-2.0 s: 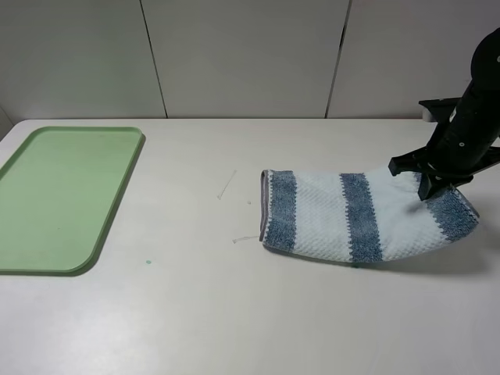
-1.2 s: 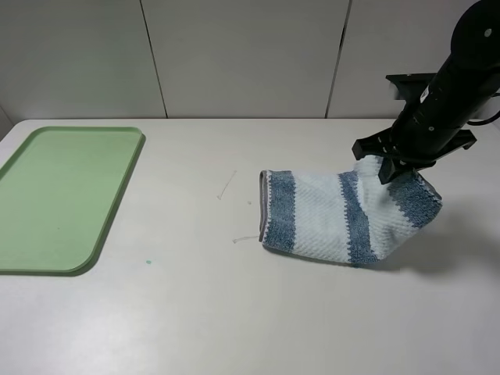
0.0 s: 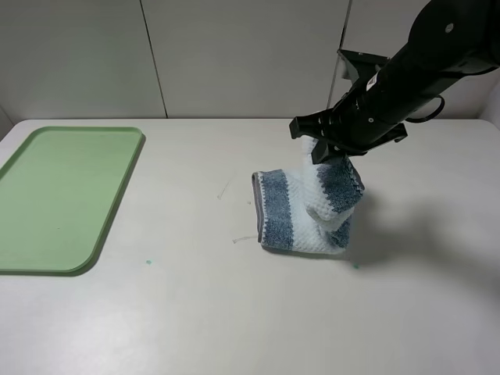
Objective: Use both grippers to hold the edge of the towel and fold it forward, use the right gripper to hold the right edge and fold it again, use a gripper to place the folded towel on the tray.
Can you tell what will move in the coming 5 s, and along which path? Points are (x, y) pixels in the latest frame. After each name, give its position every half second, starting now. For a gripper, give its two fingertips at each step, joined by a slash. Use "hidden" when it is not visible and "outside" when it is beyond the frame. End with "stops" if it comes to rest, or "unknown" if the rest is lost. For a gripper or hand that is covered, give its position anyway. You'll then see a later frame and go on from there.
blue and white striped towel: (307, 203) (301, 202) (298, 201) (298, 200) (295, 202) (290, 204) stops
right gripper: (313, 164)/(316, 159) (297, 180)/(299, 174) (289, 186)/(291, 181) (279, 186)/(288, 177) (269, 172)/(286, 161) (280, 151)/(295, 141) (323, 157)/(326, 145) (391, 180)/(380, 165) (437, 222)/(426, 205) (468, 252)/(460, 233) (495, 262)/(490, 242)

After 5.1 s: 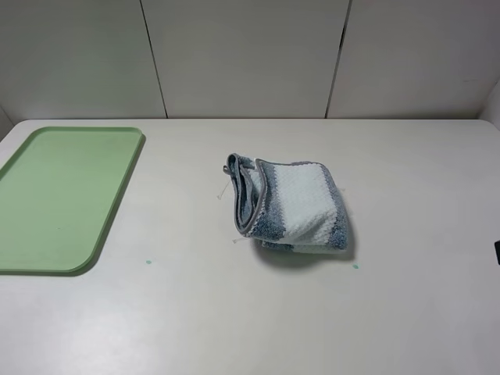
left gripper: outside outside outside outside outside outside outside outside (96, 174)/(94, 160) (179, 172)/(177, 159) (234, 176)/(231, 163)

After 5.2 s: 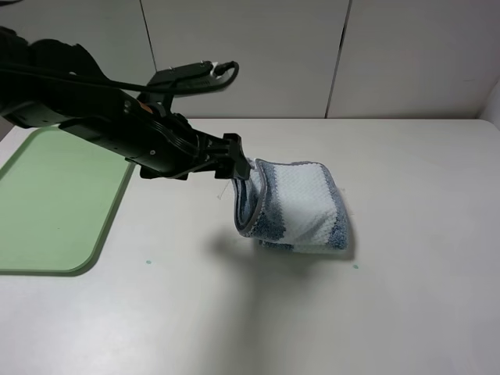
blue and white striped towel: (289, 205) (289, 205) (291, 205) (300, 205) (307, 203) (308, 204) (306, 206) (292, 211) (241, 194) (193, 182) (154, 170)
left gripper: (248, 179)/(245, 166) (280, 200)/(266, 188) (287, 221)/(269, 208) (301, 225)/(282, 213) (305, 223)/(291, 214) (300, 224)/(294, 217) (295, 225)/(290, 219) (278, 228)/(274, 222) (230, 204)/(227, 198) (185, 190)/(182, 183) (148, 176)/(145, 170)

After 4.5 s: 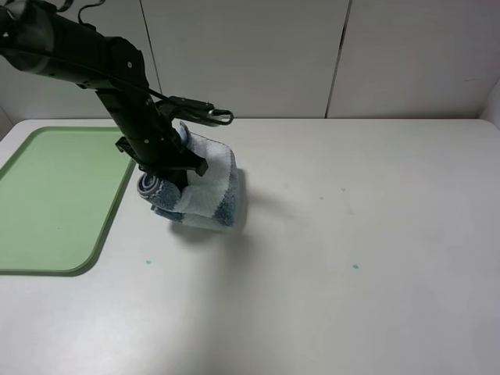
blue and white striped towel: (191, 181) (152, 170) (117, 162) (92, 160) (73, 163) (64, 174) (60, 180) (56, 184) (52, 186) stops
left gripper: (183, 189)/(180, 183) (147, 176)/(144, 169) (111, 168)/(108, 162) (85, 167)/(82, 161) (66, 172)/(63, 166) (57, 186)/(53, 179) (61, 191)/(48, 180) (60, 188)/(35, 173) (33, 169)/(9, 153) (5, 152)/(0, 139) outside

